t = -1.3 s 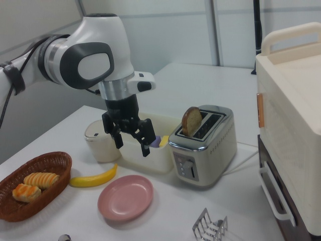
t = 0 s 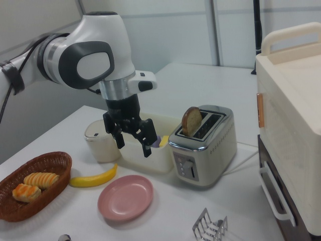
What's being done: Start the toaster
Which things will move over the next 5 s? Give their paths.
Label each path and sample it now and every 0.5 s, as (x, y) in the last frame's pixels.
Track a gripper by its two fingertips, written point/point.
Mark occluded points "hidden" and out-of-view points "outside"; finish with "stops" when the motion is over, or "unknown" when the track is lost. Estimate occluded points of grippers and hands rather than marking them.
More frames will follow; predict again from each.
gripper: (148, 155)/(124, 148) (149, 154)/(124, 147) (163, 139)/(139, 133) (191, 123)/(168, 117) (197, 131)/(182, 127) (175, 155)/(175, 155) (179, 162)/(178, 162) (188, 169)/(187, 168) (191, 175)/(191, 175) (192, 179)/(192, 179) (180, 163)/(180, 163)

